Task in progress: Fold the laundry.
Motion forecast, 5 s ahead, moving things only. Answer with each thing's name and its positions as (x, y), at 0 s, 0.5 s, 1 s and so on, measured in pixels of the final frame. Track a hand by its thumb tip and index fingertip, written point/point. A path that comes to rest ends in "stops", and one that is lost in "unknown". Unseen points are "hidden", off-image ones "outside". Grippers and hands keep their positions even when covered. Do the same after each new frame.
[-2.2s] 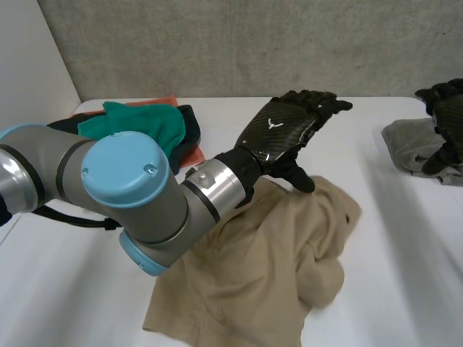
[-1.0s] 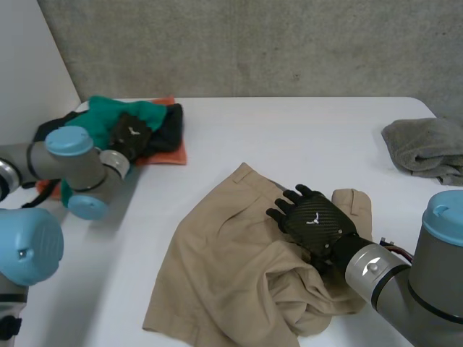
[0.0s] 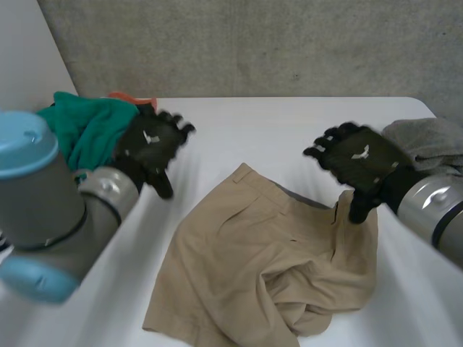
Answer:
khaki shorts: (259, 263) (262, 264) (277, 270) (288, 274) (297, 275) (301, 265) (290, 259) (280, 249) (281, 238) (279, 143) (252, 87)
left robot hand: (167, 195)/(192, 128) (194, 309)/(226, 230) (162, 274)/(180, 199) (161, 285)/(177, 213) (179, 285)/(190, 228) (184, 257)/(192, 230) (181, 226)/(191, 196) (177, 192)/(184, 160) (169, 170)/(178, 140) (162, 169)/(174, 143) (178, 146)/(188, 124)
right robot hand: (356, 218)/(305, 152) (377, 235)/(322, 193) (401, 263)/(356, 230) (366, 207)/(313, 159) (295, 211)/(262, 189) (322, 189)/(290, 156) (323, 216)/(289, 174) (321, 196)/(296, 168) (340, 170)/(318, 153) (369, 159)/(344, 143) (333, 136)/(317, 113)

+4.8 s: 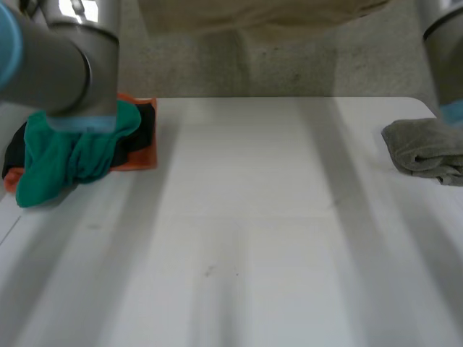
khaki shorts: (257, 9) (255, 150) (262, 200) (257, 240) (257, 239) (253, 239) (263, 212) (273, 186) (279, 174) (279, 184) (297, 189)
left robot hand: outside (169, 183)/(185, 155) (162, 229)/(190, 189) (180, 204)/(213, 158) (188, 204)/(209, 176) (165, 204)/(187, 166) (183, 176)/(201, 138) (201, 148)/(214, 110) (208, 144)/(222, 96) (201, 175)/(220, 106) (193, 167)/(207, 95)
right robot hand: outside (341, 174)/(318, 148) (359, 247)/(323, 216) (375, 289)/(328, 256) (369, 292)/(325, 257) (362, 278)/(320, 242) (353, 229)/(320, 190) (344, 179)/(320, 138) (346, 168)/(329, 131) (366, 215)/(351, 192) (386, 215)/(370, 179)

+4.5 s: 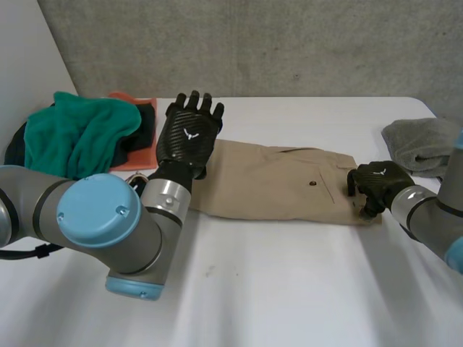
khaki shorts: (279, 184) (297, 189) (315, 194) (329, 199) (321, 199) (279, 202) (282, 208) (283, 209) (277, 208) (275, 206) (276, 202)
left robot hand: (201, 175)/(220, 106) (193, 167)/(207, 95) (184, 159)/(194, 84) (177, 154)/(184, 76) (176, 158)/(183, 80) (171, 150)/(176, 71) (233, 199)/(241, 134) (246, 223)/(255, 163) (275, 195)/(319, 116) (290, 182)/(350, 95) (288, 186)/(347, 100)
right robot hand: (366, 215)/(351, 192) (386, 215)/(370, 179) (406, 215)/(389, 165) (427, 213)/(409, 159) (407, 210)/(391, 181) (220, 235)/(198, 198) (278, 227)/(253, 175) (315, 223)/(291, 169) (309, 252)/(276, 191) (302, 253)/(271, 199) (301, 230)/(279, 193)

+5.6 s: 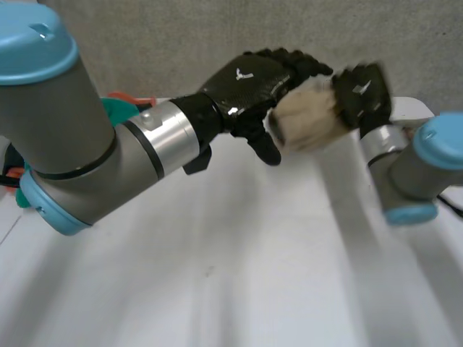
khaki shorts: (322, 117) (434, 117) (434, 126) (434, 133) stops
green towel: (72, 143) (72, 143) (72, 143) (72, 143) (72, 143) (97, 151) (216, 190) (285, 213) (283, 211) (282, 210) (281, 168)
left robot hand: (275, 160)/(331, 72) (271, 155)/(325, 66) (276, 151)/(334, 56) (239, 136)/(291, 42) (78, 102)/(90, 37) (103, 150)/(112, 124) (199, 178)/(215, 147) (252, 214)/(274, 175) (243, 261)/(266, 210) (255, 249)/(275, 211) (211, 134)/(226, 98)
right robot hand: (347, 124)/(334, 94) (462, 130)/(460, 107) outside outside (337, 153)/(302, 83) (338, 228)/(299, 167) (360, 210)/(332, 145) (365, 206)/(339, 145) (344, 223)/(310, 175) (333, 205)/(314, 185) (376, 129)/(363, 107)

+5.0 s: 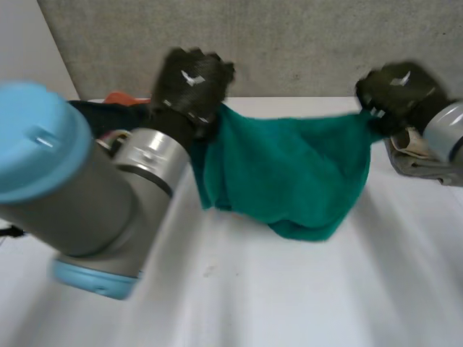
green towel: (281, 168) (250, 168) (237, 159) (250, 150) (252, 145) (253, 141) (247, 154) (228, 191) (221, 207) (235, 194) (239, 123)
left robot hand: (211, 134)/(226, 98) (155, 107)/(163, 81) (159, 95)/(157, 24) (181, 245)/(184, 181) (176, 198)/(180, 150) (172, 151)/(176, 118) (161, 142)/(166, 108) (139, 190)/(148, 130) (102, 229)/(111, 183) (93, 197)/(96, 175) (34, 51)/(34, 34)
right robot hand: (376, 129)/(363, 107) (340, 158)/(324, 139) (311, 147)/(300, 124) (318, 108)/(301, 81) (332, 95)/(317, 67) (346, 81)/(332, 52) (351, 98)/(337, 69) (343, 162)/(327, 133) (339, 191)/(320, 161) (376, 156)/(359, 129) (449, 57)/(433, 32)

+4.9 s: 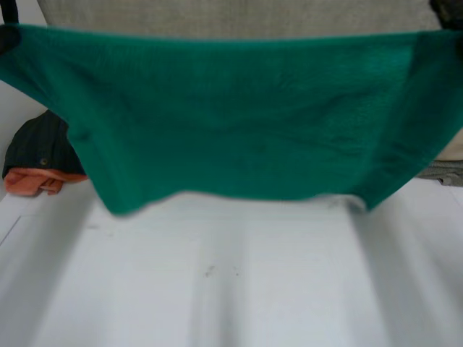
green towel: (235, 114) (255, 159) (250, 72) (254, 160) (256, 166) (253, 60) (244, 127) (247, 74) (250, 22) (250, 133) (252, 237)
left robot hand: (14, 39)/(13, 22) (112, 100)/(120, 83) (106, 71)/(113, 49) (100, 176)/(121, 149) (94, 182)/(116, 154) (89, 55)/(95, 31) (119, 181)/(139, 146) outside outside (132, 158)/(145, 127) (78, 295)/(119, 262)
right robot hand: (460, 49)/(444, 25) (402, 87)/(386, 59) (392, 69)/(379, 39) (412, 162)/(387, 133) (423, 161)/(399, 135) (419, 34)/(411, 11) (366, 170)/(343, 139) outside outside (379, 140)/(365, 116) (449, 261)/(402, 231)

